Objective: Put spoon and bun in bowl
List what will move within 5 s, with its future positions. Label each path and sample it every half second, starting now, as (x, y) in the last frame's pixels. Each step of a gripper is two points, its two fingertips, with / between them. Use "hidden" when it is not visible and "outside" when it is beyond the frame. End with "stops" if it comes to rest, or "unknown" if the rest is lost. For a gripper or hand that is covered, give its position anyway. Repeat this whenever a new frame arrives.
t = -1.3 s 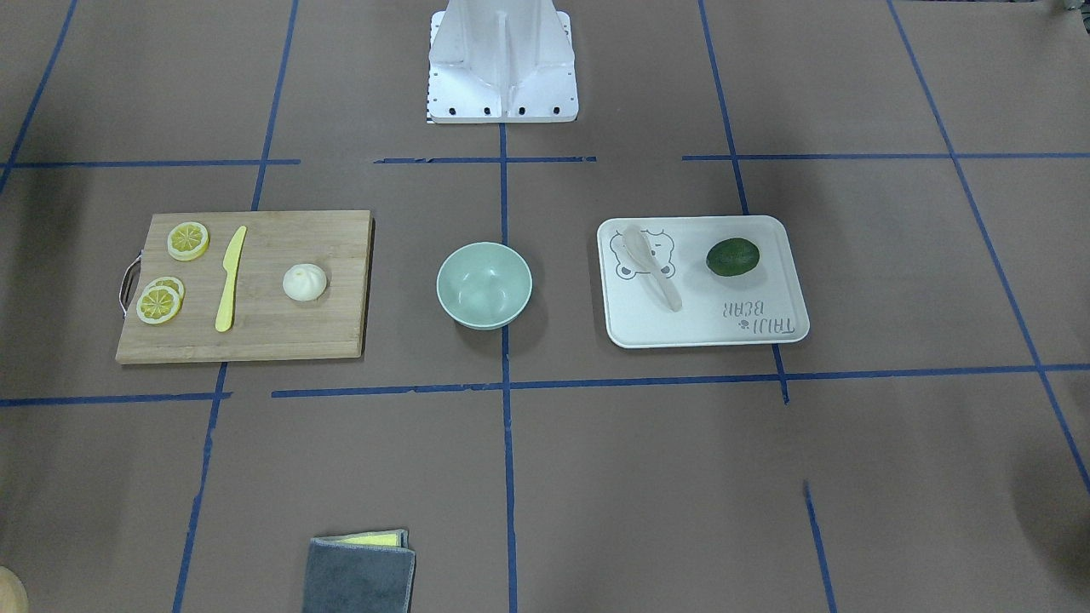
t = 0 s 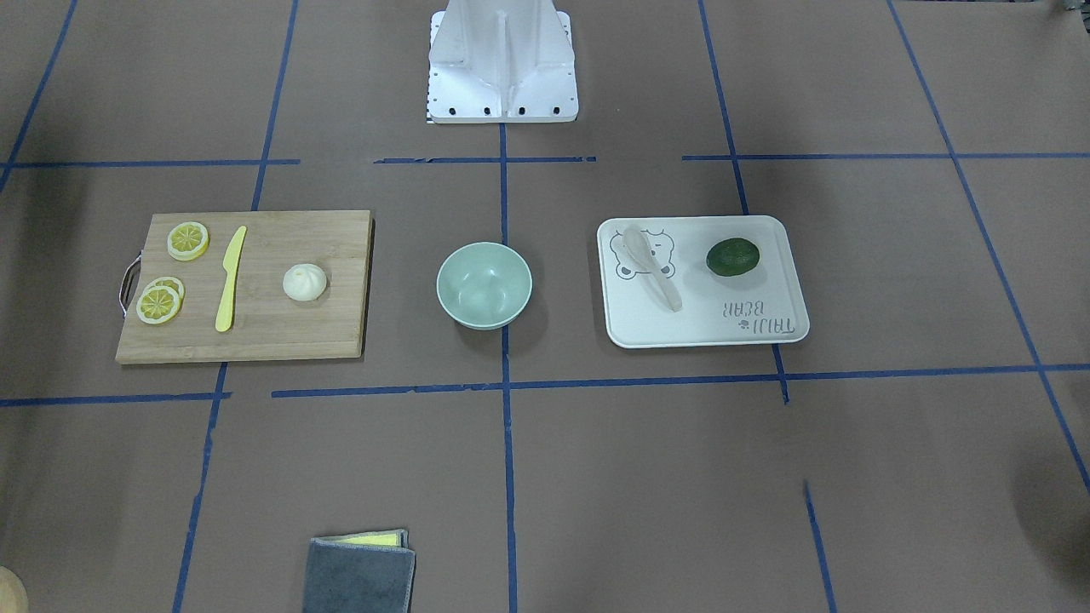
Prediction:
white soup spoon: (651, 266) (651, 266) (651, 266) (651, 266) (651, 266) (651, 266) (652, 266) (654, 268) (645, 267) (603, 270) (553, 288)
robot's left gripper: outside outside/(1031, 202) (879, 235)/(831, 221) (714, 243)/(664, 247) (685, 260)/(634, 272) (685, 270)/(639, 283) (682, 269)/(641, 281) (672, 272)/(647, 279) (653, 271)/(644, 273) (585, 271)/(575, 272) (500, 284)/(489, 284)

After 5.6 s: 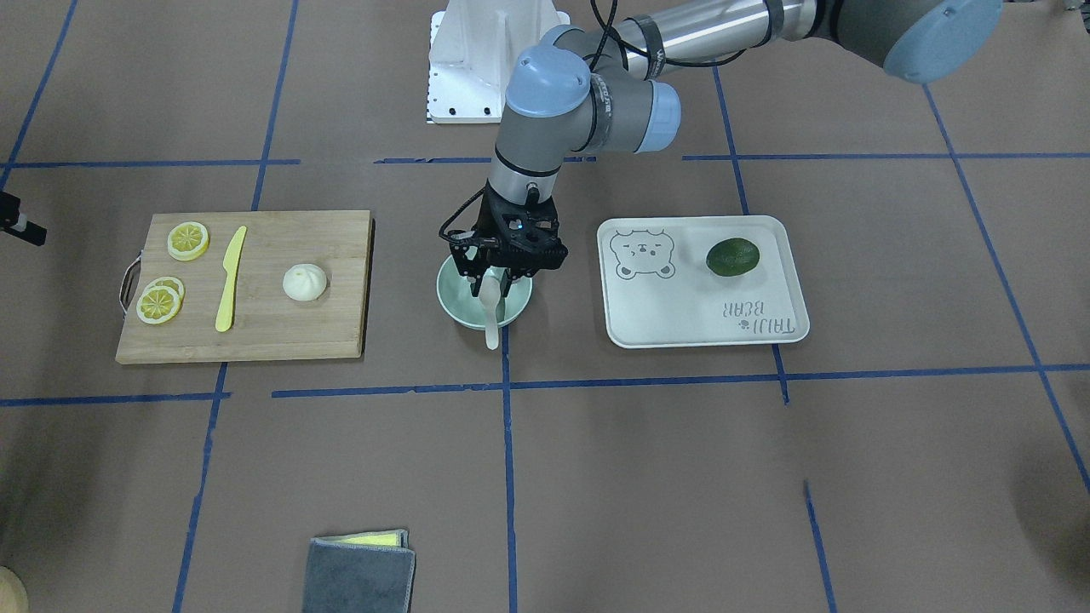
white round bun: (305, 283) (305, 283) (305, 283) (305, 283) (308, 283) (327, 280) (391, 272) (461, 266) (490, 271) (491, 276) (485, 279)
robot's left gripper: (498, 292)/(482, 291) (544, 277)/(495, 272) (614, 271)/(564, 263) (626, 270)/(576, 263) (626, 271)/(576, 264) (627, 272)/(577, 265) (636, 267)/(586, 259) (679, 255)/(626, 245) (695, 244)/(632, 231) stops
robot's right gripper: (42, 240)/outside (146, 259)/(88, 276) (282, 275)/(225, 284) (323, 275)/(268, 283) (328, 272)/(277, 278) (319, 275)/(298, 277) (342, 267)/(337, 267) (460, 256)/(455, 257) (494, 264)/(490, 264) (502, 260)/(483, 260) (513, 252)/(456, 253)

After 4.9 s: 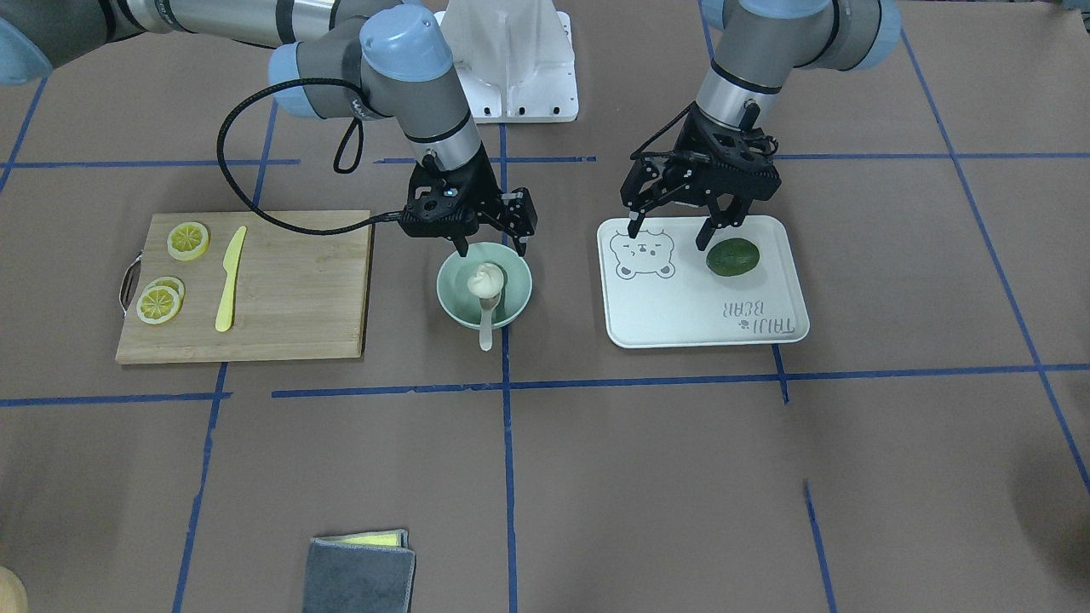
robot's left gripper: (697, 247)/(634, 235) (756, 264)/(691, 252) (906, 287)/(833, 266) outside/(1016, 255) outside outside outside outside/(1086, 202) outside/(1086, 201) outside/(1084, 195) outside/(1085, 196)
robot's right gripper: (516, 254)/(465, 255) (437, 271)/(377, 268) (273, 299)/(207, 299) (113, 296)/(40, 302) outside outside outside outside outside outside outside

